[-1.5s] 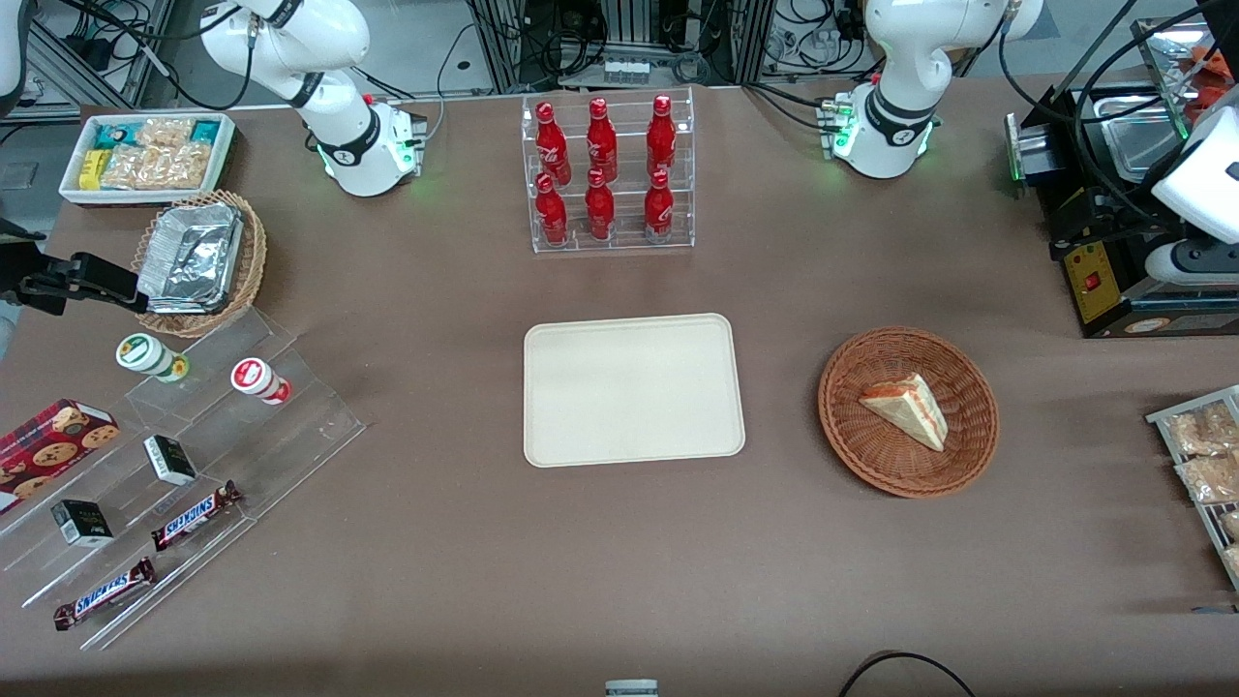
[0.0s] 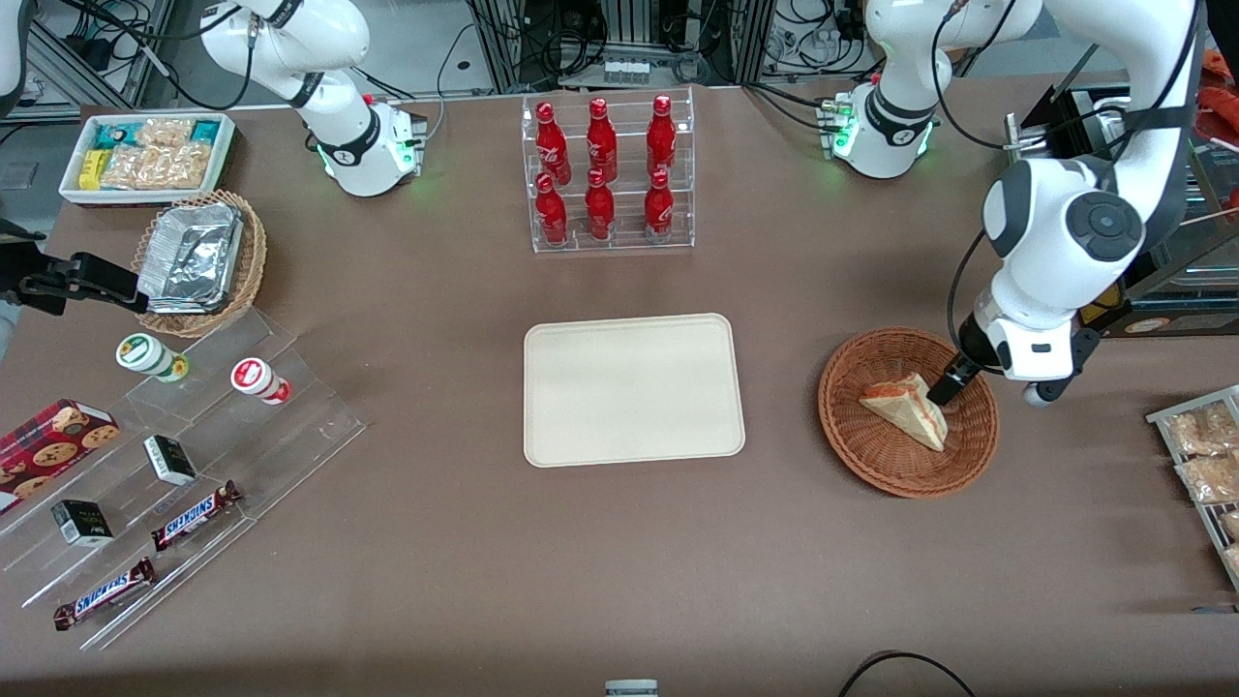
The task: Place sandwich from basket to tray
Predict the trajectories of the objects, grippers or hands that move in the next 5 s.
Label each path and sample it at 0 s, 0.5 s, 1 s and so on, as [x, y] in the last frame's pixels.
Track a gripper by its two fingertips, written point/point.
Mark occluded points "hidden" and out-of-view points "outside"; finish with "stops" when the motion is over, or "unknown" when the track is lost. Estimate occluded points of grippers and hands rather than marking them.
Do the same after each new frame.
triangular sandwich: [910, 409] [910, 409] [910, 409] [912, 412] [915, 404] [817, 377] [681, 375] [633, 394] [630, 391] stops
gripper: [935, 399]/[967, 360] [898, 404]/[925, 366] [892, 414]/[917, 377] [900, 414]/[911, 396] [923, 395]/[929, 387] [799, 352]/[809, 346] [666, 342]/[676, 340] [625, 370]/[635, 369] [616, 367]/[633, 366] [608, 367]/[662, 357] [721, 358]/[783, 334]

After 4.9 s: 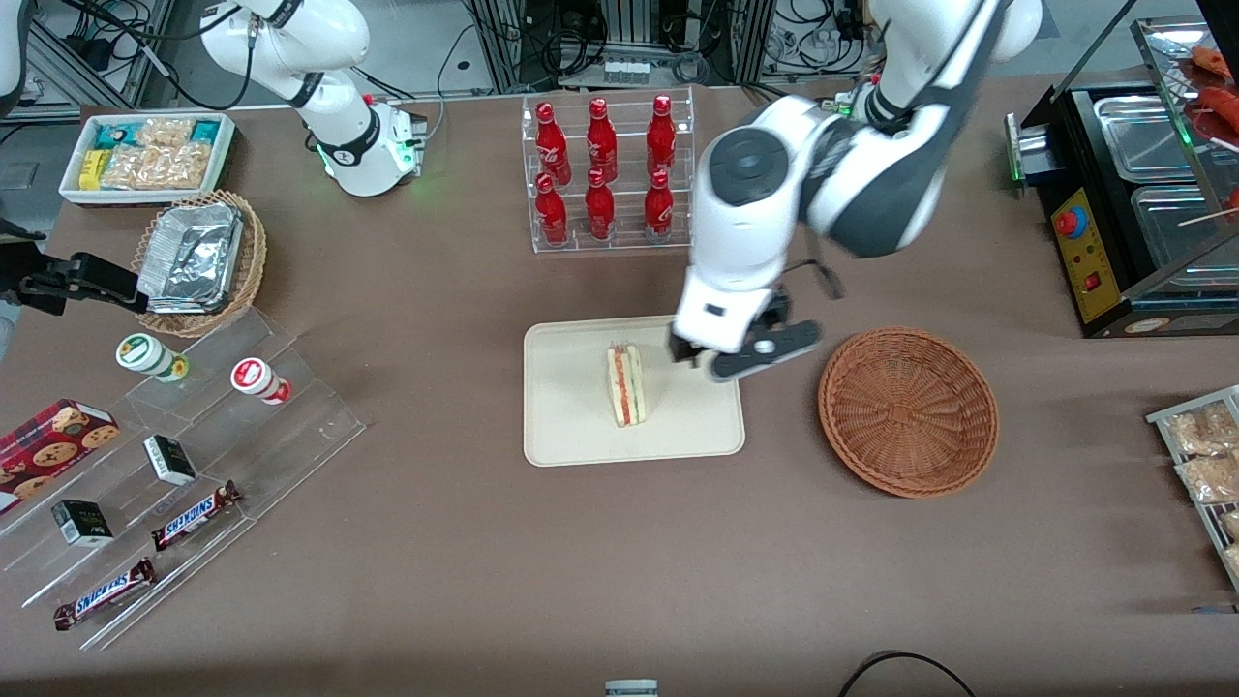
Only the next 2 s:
gripper: [697, 362]/[758, 339] [864, 337]/[932, 317] [1004, 295]/[1082, 287] [1027, 293]/[1108, 289] [1022, 289]/[1105, 289]

